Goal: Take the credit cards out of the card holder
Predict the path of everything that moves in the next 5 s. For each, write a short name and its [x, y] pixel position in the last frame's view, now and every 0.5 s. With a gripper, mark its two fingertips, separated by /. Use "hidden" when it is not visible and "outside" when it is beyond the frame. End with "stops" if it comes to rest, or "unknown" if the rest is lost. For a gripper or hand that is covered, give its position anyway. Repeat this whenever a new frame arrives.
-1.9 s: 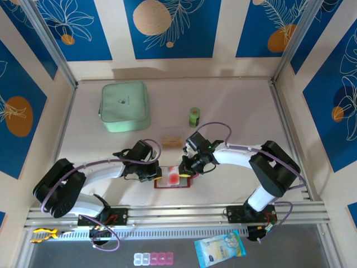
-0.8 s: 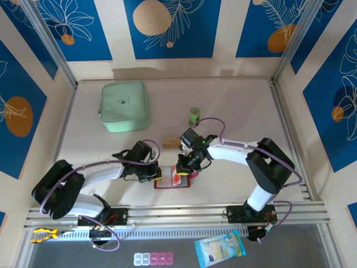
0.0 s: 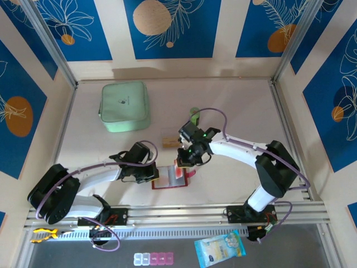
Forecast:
white and red credit card: [178, 169] [181, 145] [178, 132] [174, 127] [173, 129] [173, 130] stops
robot's left gripper: [158, 177]/[158, 177] [156, 174]/[157, 174] [151, 169]/[154, 168] [147, 171]/[151, 169] [142, 169]/[147, 167] [141, 169]/[146, 166] [140, 169]/[146, 166] [142, 170]/[147, 167] [150, 169]/[153, 167] [153, 175]/[153, 174] [153, 177]/[153, 177]
robot's right gripper: [180, 166]/[181, 166] [183, 142]/[183, 142] [180, 131]/[180, 131] [176, 125]/[176, 125] [176, 129]/[176, 129] [176, 123]/[176, 119] [176, 126]/[176, 122] [174, 123]/[175, 119] [171, 134]/[173, 133] [168, 161]/[169, 161] [162, 170]/[163, 170]

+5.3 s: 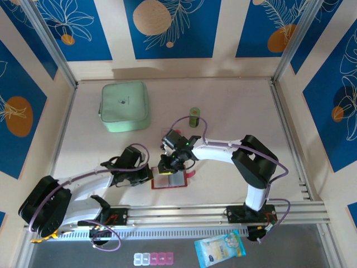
robot's left gripper: [152, 178]/[153, 177] [152, 178]/[152, 178] [152, 178]/[152, 178] [152, 175]/[154, 175] [157, 177]/[161, 175] [161, 176]/[164, 175] [164, 171]/[167, 169] [169, 171]/[174, 169] [174, 171]/[180, 169] [171, 169]/[175, 167] [156, 172]/[158, 171]
robot's right gripper: [161, 173]/[163, 173] [161, 176]/[166, 177] [166, 176]/[170, 176] [167, 176]/[171, 176] [167, 175]/[170, 176] [167, 175]/[170, 176] [172, 171]/[176, 172] [179, 167]/[183, 168] [185, 168]/[189, 170] [183, 171]/[186, 172] [171, 174]/[174, 174]

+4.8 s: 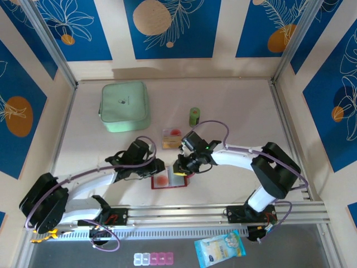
robot's left gripper: [161, 169]/[164, 168] [155, 175]/[156, 174] [155, 177]/[155, 177] [156, 178]/[156, 178] [156, 178]/[156, 178] [156, 178]/[156, 178] [155, 179]/[155, 178] [156, 177]/[156, 177] [159, 177]/[159, 177] [158, 178]/[158, 178] [160, 174]/[161, 174]
robot's right gripper: [175, 172]/[177, 173] [173, 176]/[175, 177] [173, 176]/[175, 177] [168, 173]/[171, 174] [166, 175]/[170, 175] [165, 176]/[167, 177] [166, 175]/[169, 176] [168, 175]/[171, 175] [169, 175]/[172, 175] stops

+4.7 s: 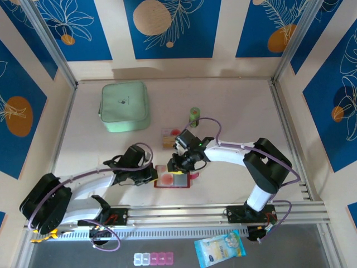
white and red credit card: [166, 176] [166, 176] [166, 177] [166, 177] [166, 177] [166, 177] [172, 176] [174, 176] [174, 177] [173, 176] [176, 159]
robot's right gripper: [170, 171]/[174, 172] [170, 173]/[175, 174] [171, 175]/[175, 176] [169, 175]/[173, 176] [169, 176]/[172, 177] [170, 176]/[171, 176] [177, 175]/[178, 175] [178, 173]/[178, 173] [175, 175]/[177, 175] [176, 176]/[177, 176] [179, 159]/[180, 159]

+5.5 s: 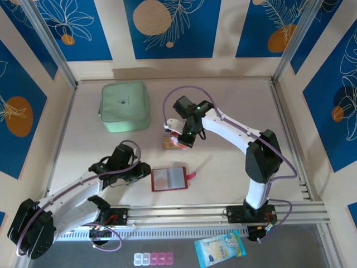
white and red credit card: [179, 143] [176, 133] [174, 129] [173, 132] hidden hidden [172, 132] stops
robot's left gripper: [147, 173]/[150, 171] [145, 174]/[149, 172] [144, 175]/[148, 173] [146, 175]/[150, 173] [150, 175]/[151, 175] [152, 177]/[152, 177] [152, 178]/[152, 178] [152, 178]/[152, 178] [152, 178]/[152, 178] [152, 178]/[152, 178] [153, 178]/[156, 176]
robot's right gripper: [184, 142]/[184, 142] [179, 127]/[179, 127] [179, 128]/[179, 127] [177, 129]/[178, 126] [173, 146]/[173, 146] [169, 166]/[171, 166] [162, 172]/[167, 172] [160, 181]/[164, 181] [162, 181]/[166, 181] [166, 180]/[170, 181] [168, 180]/[171, 181]

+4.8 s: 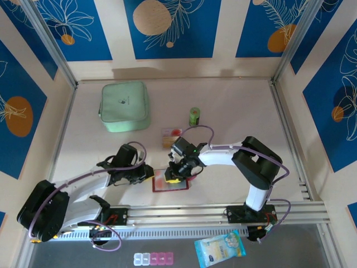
robot's left gripper: [152, 176]/[154, 175] [157, 179]/[161, 177] [162, 179]/[165, 177] [163, 177]/[167, 175] [171, 175]/[178, 172] [175, 176]/[182, 173] [165, 171]/[170, 169] [156, 176]/[157, 176] [155, 178]/[155, 178] [155, 180]/[155, 180] [154, 181]/[154, 181]
robot's right gripper: [167, 180]/[171, 181] [168, 179]/[171, 180] [168, 180]/[171, 180] [170, 175]/[174, 176] [179, 165]/[183, 167] [183, 166]/[187, 167] [179, 172]/[183, 172] [171, 177]/[173, 178] [173, 180]/[175, 180] [169, 177]/[172, 177] [167, 177]/[170, 178]

